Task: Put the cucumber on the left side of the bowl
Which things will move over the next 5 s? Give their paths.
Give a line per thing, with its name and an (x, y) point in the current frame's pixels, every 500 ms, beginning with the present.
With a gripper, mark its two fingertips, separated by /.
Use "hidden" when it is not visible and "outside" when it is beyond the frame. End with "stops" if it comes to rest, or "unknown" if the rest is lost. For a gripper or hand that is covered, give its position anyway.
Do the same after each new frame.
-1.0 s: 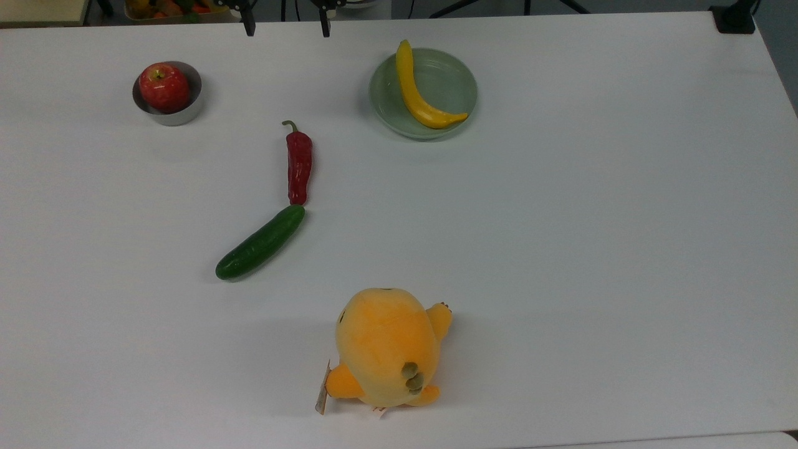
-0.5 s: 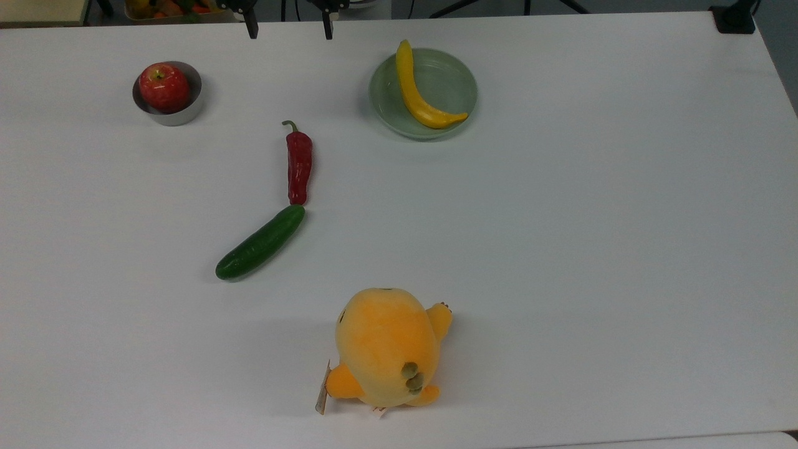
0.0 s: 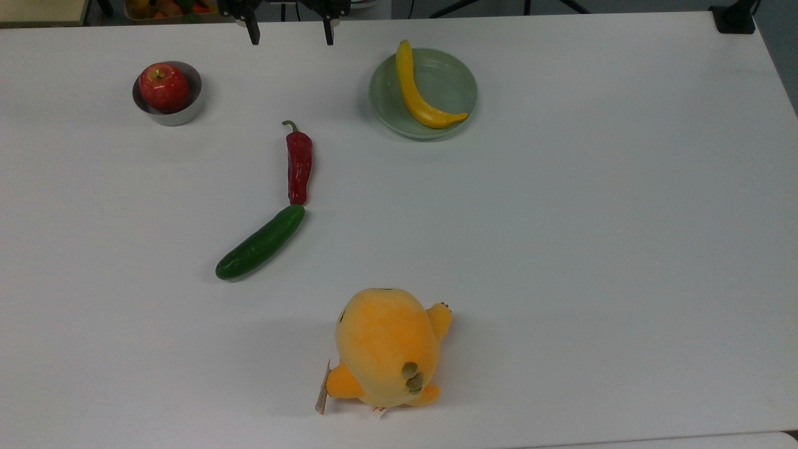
green cucumber: (261, 243) (261, 243) (261, 243) (261, 243) (260, 243) (256, 241) (250, 240) (244, 203) (241, 138) (249, 90) (233, 85)
gripper: (260, 42)/(326, 42) (243, 91)/(308, 90) (205, 171)/(267, 175) (203, 222)/(260, 229) (209, 235)/(261, 248) (218, 239)/(268, 254) (233, 249)/(258, 256) (227, 234)/(252, 242) (226, 149)/(253, 157) (244, 102)/(271, 102) (226, 102)/(251, 101)

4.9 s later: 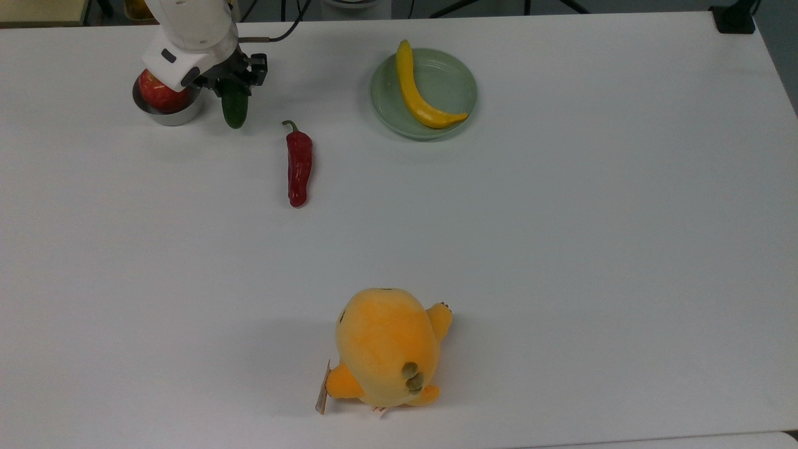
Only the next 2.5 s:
green cucumber: (233, 85) (229, 87) (240, 78) (275, 71) stops
gripper: (228, 101)/(253, 100) (223, 106)/(248, 105) (212, 101)/(252, 100) (202, 72)/(257, 70) (221, 25)/(284, 27) (238, 21)/(304, 22)

